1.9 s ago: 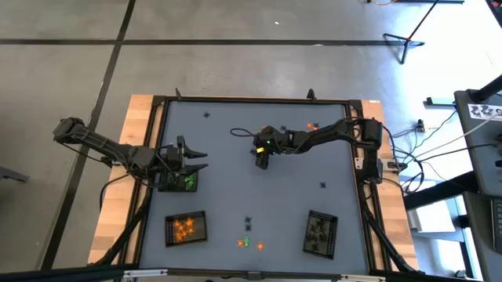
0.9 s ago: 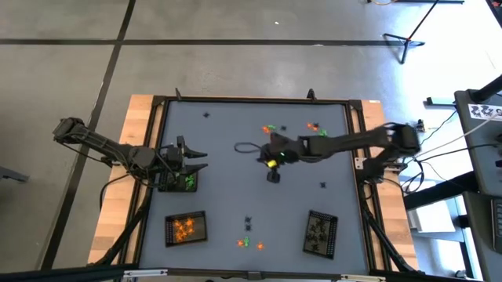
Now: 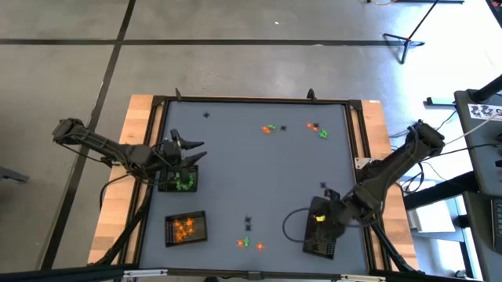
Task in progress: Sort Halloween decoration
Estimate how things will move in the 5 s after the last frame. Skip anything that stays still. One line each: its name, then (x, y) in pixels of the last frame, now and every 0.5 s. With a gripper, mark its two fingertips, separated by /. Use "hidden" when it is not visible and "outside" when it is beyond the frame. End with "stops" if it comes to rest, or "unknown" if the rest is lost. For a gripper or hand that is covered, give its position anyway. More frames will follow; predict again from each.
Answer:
black toy spider: (322, 185) (322, 185) (322, 185) hidden hidden hidden hidden hidden (319, 227) stops
robot's left gripper: (204, 144)/(207, 152) (205, 142)/(207, 150) (208, 147)/(209, 156) (209, 150)/(210, 158) (209, 152)/(210, 160) (210, 152)/(211, 161) (211, 153)/(211, 161) (211, 154)/(212, 161) (210, 151)/(211, 159) stops
robot's right gripper: (315, 222)/(315, 222) (315, 227)/(318, 219) (309, 197)/(314, 191) (320, 190)/(327, 184) (321, 190)/(326, 186) (315, 182)/(315, 182) (318, 213)/(318, 213) (322, 229)/(325, 223) (316, 176)/(323, 169) (310, 144)/(317, 139) (317, 134)/(325, 132)

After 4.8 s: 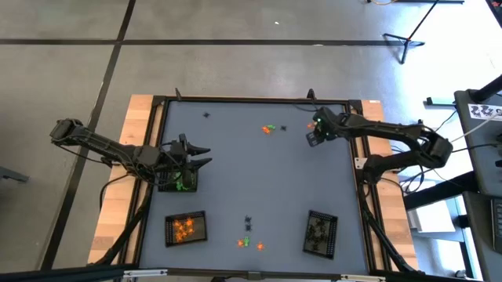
green toy spider: hidden hidden hidden (300, 146) (280, 170) (277, 180) (277, 186) (275, 187) (275, 188) (275, 188) (265, 187)
green toy spider: hidden hidden hidden (300, 146) (280, 171) (276, 181) (276, 186) stops
robot's right gripper: (316, 136)/(323, 133) (318, 137)/(326, 134) (319, 142)/(321, 141) (298, 157)/(300, 156) (276, 176)/(278, 173) (274, 185)/(278, 178) (275, 199)/(278, 191) (274, 188)/(277, 180) (278, 194)/(279, 186) (279, 194)/(281, 186) (275, 189)/(276, 188)

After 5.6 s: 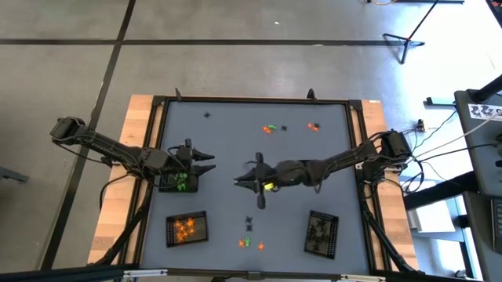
green toy spider: (236, 182) (229, 177) (228, 177) (228, 177) (228, 177) (213, 177) (190, 176) stops
robot's left gripper: (215, 158)/(216, 166) (221, 169)/(220, 178) (233, 170)/(233, 182) (236, 175)/(234, 186) (235, 180)/(235, 181) (222, 168)/(222, 168) (183, 177)/(183, 177) stops
robot's right gripper: (235, 183)/(235, 181) (228, 177)/(228, 175) (227, 178)/(227, 176) (227, 179)/(227, 177) (227, 179)/(227, 177) (227, 185)/(228, 173) (228, 186)/(228, 172) (228, 187)/(229, 174) (228, 185)/(229, 171) (235, 188)/(237, 176) (264, 192)/(269, 182)

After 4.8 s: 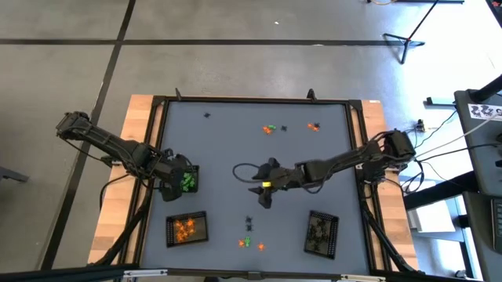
robot's left gripper: (181, 179)/(181, 181) (181, 179)/(181, 181) (181, 179)/(182, 181) (182, 179)/(182, 181) (182, 179)/(182, 181) (207, 166)/(208, 168) (222, 189)/(221, 191) (229, 191)/(229, 193) stops
robot's right gripper: (249, 191)/(252, 180) (269, 185)/(277, 177) (267, 189)/(274, 181) (270, 189)/(271, 187) (255, 189)/(256, 188) (235, 191)/(236, 190) stops

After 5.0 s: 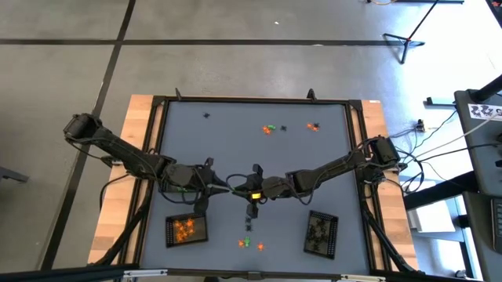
robot's left gripper: (230, 187)/(229, 191) (230, 185)/(229, 194) (231, 184)/(230, 193) (230, 189)/(229, 192) (227, 190)/(227, 190) (219, 188)/(219, 188) (227, 194)/(227, 194) (230, 186)/(229, 192) (232, 191)/(231, 198) stops

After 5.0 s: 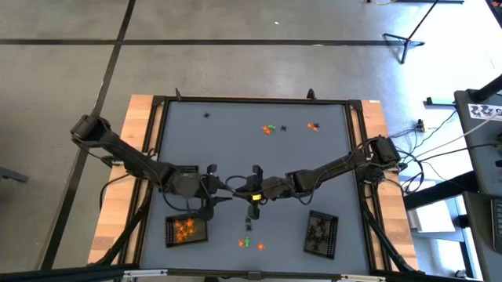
robot's left gripper: (233, 191)/(233, 199) (234, 188)/(233, 196) (234, 188)/(234, 196) (234, 190)/(234, 193) (234, 190)/(234, 190) (220, 184)/(220, 184) (185, 178)/(185, 180) stops
robot's right gripper: (234, 193)/(234, 192) (234, 193)/(234, 192) (233, 193)/(234, 191) (234, 193)/(234, 191) (234, 191)/(234, 188) (234, 194)/(237, 182) (234, 194)/(237, 182) (234, 191)/(238, 180) (234, 187)/(239, 175) stops

